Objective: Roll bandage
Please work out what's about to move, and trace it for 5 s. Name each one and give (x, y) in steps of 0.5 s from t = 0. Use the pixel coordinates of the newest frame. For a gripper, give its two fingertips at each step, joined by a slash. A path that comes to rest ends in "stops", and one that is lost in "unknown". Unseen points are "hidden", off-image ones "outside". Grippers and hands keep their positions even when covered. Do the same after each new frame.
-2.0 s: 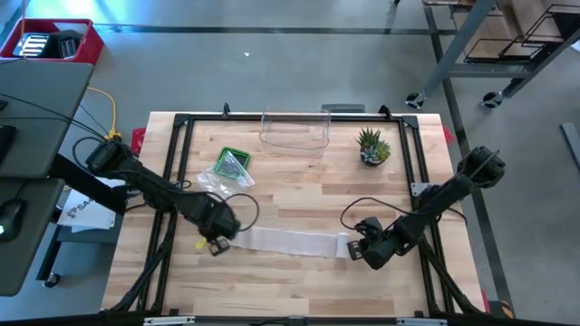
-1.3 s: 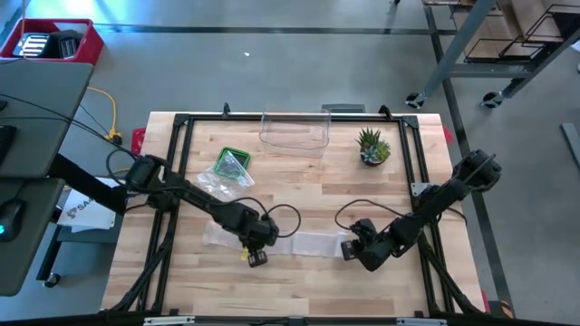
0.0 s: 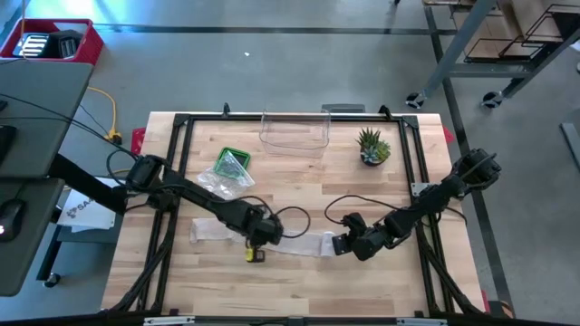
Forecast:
robot's left gripper: (265, 238)/(265, 238) (287, 235)/(287, 235) (269, 229)/(269, 229) (299, 244)/(299, 244) (297, 246)/(297, 246) (300, 241)/(300, 241) stops
robot's right gripper: (334, 245)/(334, 245) (332, 242)/(332, 242) (329, 241)/(329, 241) (326, 244)/(326, 244) (319, 250)/(319, 250) (332, 264)/(332, 264) (332, 264)/(332, 264) (333, 263)/(333, 263) stops

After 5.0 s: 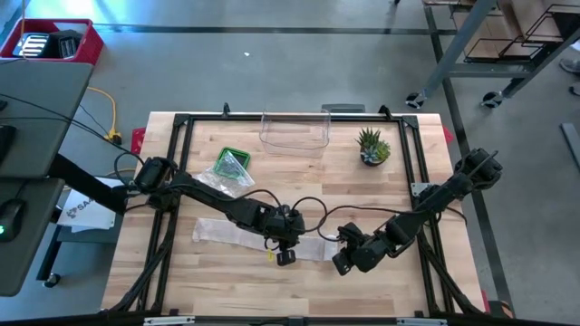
robot's left gripper: (298, 239)/(298, 242) (300, 240)/(300, 240) (296, 236)/(296, 236) (302, 251)/(302, 251) (308, 245)/(308, 245) (305, 247)/(305, 247) (301, 246)/(301, 246) (300, 247)/(300, 247) (297, 247)/(297, 247) (298, 243)/(298, 243) (310, 248)/(310, 248)
robot's right gripper: (335, 260)/(335, 260) (341, 264)/(341, 264) (355, 255)/(355, 255) (343, 253)/(343, 253) (340, 253)/(340, 253) (337, 253)/(337, 253) (329, 250)/(329, 250) (315, 249)/(315, 249) (318, 247)/(318, 247) (331, 248)/(331, 248) (332, 247)/(332, 247)

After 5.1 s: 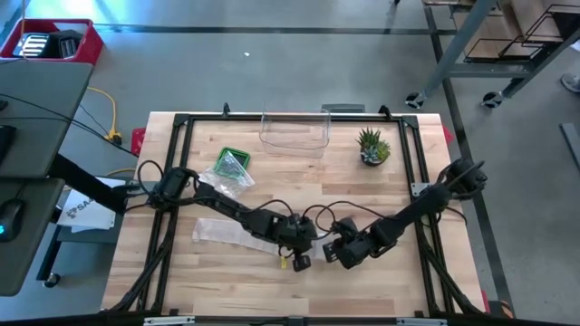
robot's left gripper: (311, 247)/(311, 247) (312, 245)/(312, 245) (306, 247)/(306, 247) (301, 242)/(301, 242) (294, 240)/(294, 240) (293, 249)/(293, 249) (296, 241)/(296, 241) (283, 240)/(283, 240) (281, 241)/(281, 241) (283, 244)/(283, 244) (296, 248)/(296, 248)
robot's right gripper: (330, 248)/(330, 248) (324, 248)/(324, 248) (318, 249)/(318, 249) (316, 249)/(316, 249) (315, 249)/(315, 249) (308, 243)/(308, 243) (301, 251)/(301, 251) (310, 256)/(310, 256) (312, 252)/(312, 252) (310, 250)/(310, 250) (313, 247)/(313, 247)

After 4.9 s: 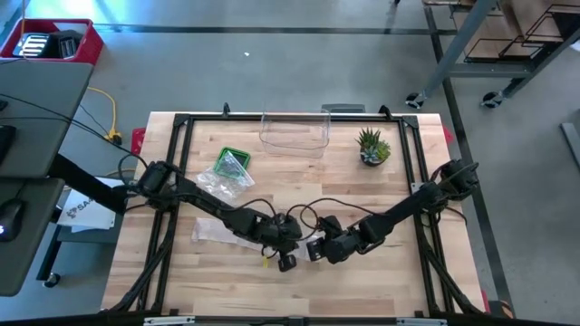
robot's left gripper: (297, 247)/(297, 247) (298, 244)/(298, 244) (283, 241)/(283, 241) (277, 239)/(277, 239) (279, 239)/(279, 239) (294, 248)/(294, 248) (298, 247)/(298, 247) (299, 251)/(299, 251) (303, 254)/(303, 254) stops
robot's right gripper: (313, 247)/(313, 247) (313, 249)/(313, 249) (313, 249)/(313, 249) (314, 248)/(314, 248) (309, 248)/(309, 248) (331, 256)/(331, 256) (327, 252)/(327, 252) (327, 251)/(327, 251) (325, 252)/(325, 252) (314, 253)/(314, 253) (307, 248)/(307, 248)

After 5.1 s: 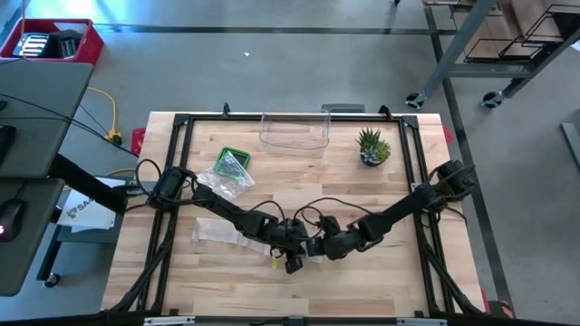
robot's left gripper: (304, 252)/(304, 252) (304, 252)/(304, 252) (303, 252)/(303, 252) (303, 252)/(303, 252) (303, 252)/(303, 252) (302, 249)/(302, 249) (300, 243)/(300, 243) (271, 244)/(271, 244) (243, 240)/(243, 240) (214, 232)/(214, 232) (190, 225)/(190, 225)
robot's right gripper: (311, 249)/(311, 249) (317, 254)/(317, 254) (309, 249)/(309, 249) (317, 256)/(317, 256) (323, 257)/(323, 257) (337, 259)/(337, 259) (330, 260)/(330, 260) (324, 258)/(324, 258) (341, 247)/(341, 247) (320, 243)/(320, 243) (321, 241)/(321, 241)

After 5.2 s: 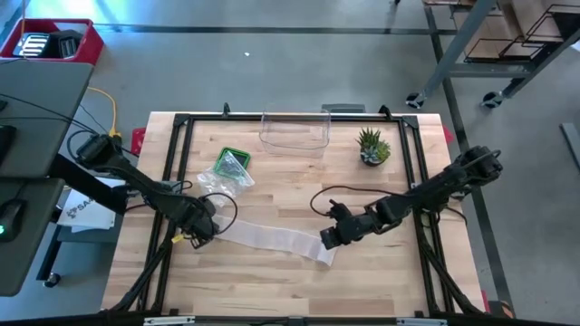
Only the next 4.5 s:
white bandage strip: (257, 237) (257, 237) (257, 237) (260, 238) (271, 242) stops
robot's left gripper: (193, 225)/(193, 225) (219, 231)/(219, 231) (236, 235)/(236, 235) (241, 233)/(241, 233) (266, 244)/(266, 244) (275, 247)/(275, 247) (267, 246)/(267, 246) (260, 248)/(260, 248) (261, 245)/(261, 245) (269, 248)/(269, 248)
robot's right gripper: (323, 241)/(323, 241) (325, 258)/(325, 258) (316, 247)/(316, 247) (323, 252)/(323, 252) (341, 258)/(341, 258) (341, 261)/(341, 261) (345, 262)/(345, 262) (346, 261)/(346, 261) (346, 261)/(346, 261) (331, 252)/(331, 252)

